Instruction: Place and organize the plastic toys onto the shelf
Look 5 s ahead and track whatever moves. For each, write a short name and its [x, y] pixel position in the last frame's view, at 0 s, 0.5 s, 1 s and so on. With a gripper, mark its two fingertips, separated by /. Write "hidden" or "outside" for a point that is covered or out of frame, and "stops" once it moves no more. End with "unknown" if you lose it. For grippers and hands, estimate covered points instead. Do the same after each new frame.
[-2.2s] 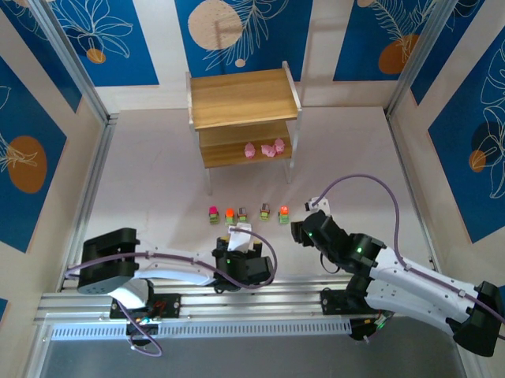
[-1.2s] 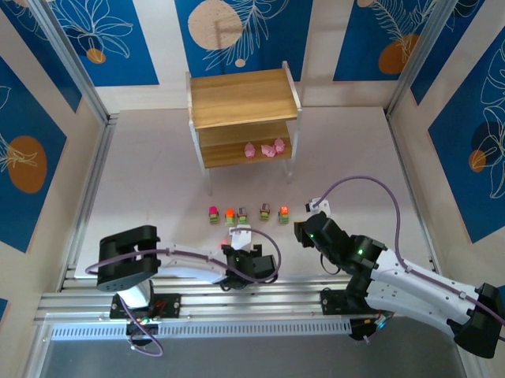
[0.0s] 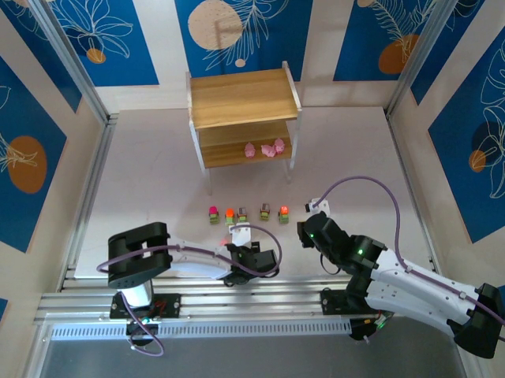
robot's left gripper: [236, 245]/[251, 244] [238, 244]/[252, 243] [239, 244]/[249, 243] [244, 242]/[248, 242] [246, 232]/[251, 232] [238, 203]/[244, 203] [231, 174]/[237, 174] [231, 162]/[237, 162] [231, 159]/[237, 158] [232, 154]/[238, 154] [233, 152]/[240, 152]

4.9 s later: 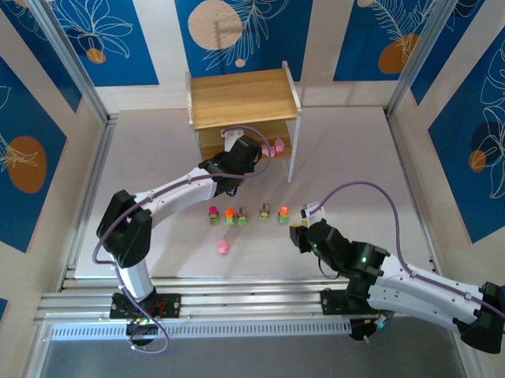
robot's left gripper: [234, 153]/[240, 153] [232, 152]/[243, 151] [228, 153]/[244, 151] [233, 161]/[250, 160] [238, 187]/[256, 189] [232, 211]/[252, 215] [220, 229]/[240, 232] [209, 241]/[228, 241] [212, 246]/[231, 245] stops
robot's right gripper: [294, 225]/[303, 222] [293, 225]/[302, 222] [293, 225]/[303, 222] [293, 225]/[302, 222] [290, 227]/[303, 222] [286, 229]/[303, 222] stops

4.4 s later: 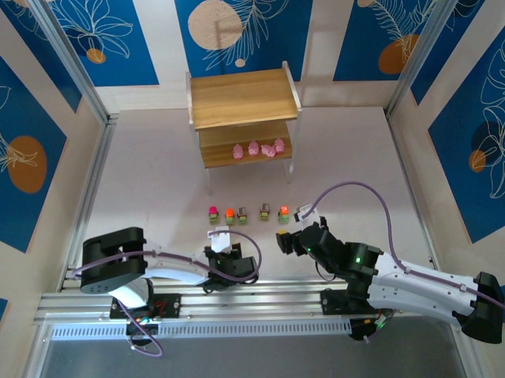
robot's left gripper: [216, 246]/[233, 244] [216, 246]/[229, 244] [216, 246]/[226, 244] [219, 243]/[226, 242] [224, 232]/[231, 231] [219, 210]/[226, 210] [217, 186]/[223, 185] [220, 169]/[227, 168] [218, 162]/[224, 161] [219, 157]/[225, 157] [219, 155]/[225, 155]

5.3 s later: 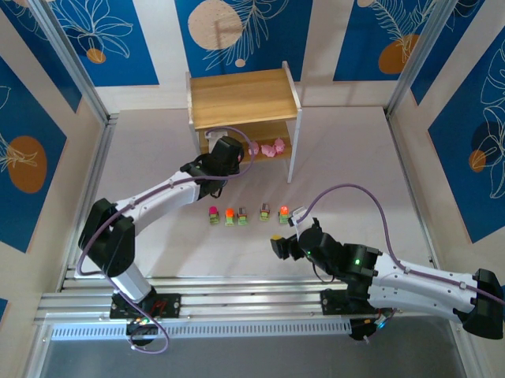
robot's left gripper: [220, 155]/[226, 155] [220, 154]/[227, 153] [218, 153]/[229, 152] [215, 153]/[229, 152] [217, 157]/[231, 156] [219, 168]/[236, 169] [217, 183]/[236, 189] [212, 197]/[232, 206] [206, 202]/[228, 213] [200, 199]/[224, 208] [198, 199]/[221, 206]
robot's right gripper: [275, 236]/[299, 222] [275, 236]/[299, 222] [275, 236]/[299, 223] [275, 236]/[299, 223] [275, 235]/[298, 222] [275, 235]/[298, 222] [274, 235]/[298, 222] [277, 233]/[301, 221] [282, 223]/[308, 217] [279, 213]/[305, 210] [280, 211]/[300, 209]

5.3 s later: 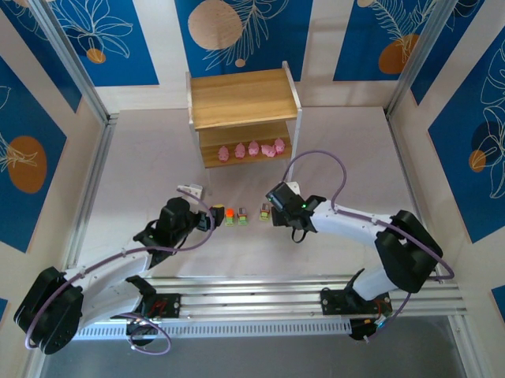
green and orange toy truck: hidden hidden hidden hidden hidden hidden hidden hidden hidden [279, 136] [278, 120]
robot's right gripper: [280, 214]/[297, 212] [278, 216]/[293, 214] [278, 218]/[291, 216] [279, 219]/[290, 217] [281, 218]/[288, 216] [282, 214]/[288, 213] [279, 204]/[285, 202] [278, 185]/[284, 183] [280, 167]/[286, 165] [279, 149]/[285, 147] [276, 130]/[283, 127]

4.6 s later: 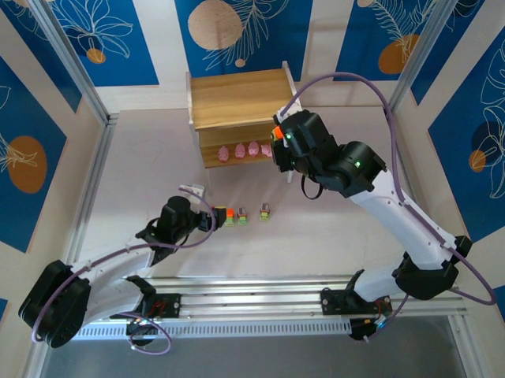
green and orange toy truck: [279, 136] [277, 114] [274, 98] [273, 92] hidden hidden hidden hidden hidden hidden hidden
robot's right gripper: [279, 144]/[285, 142] [276, 123]/[283, 121] [274, 107]/[281, 105] [273, 101]/[280, 99] [275, 100]/[282, 98] [281, 99]/[287, 97] [278, 103]/[284, 101] [276, 104]/[286, 101] [276, 101]/[288, 98] [274, 100]/[290, 96] [268, 114]/[286, 108]

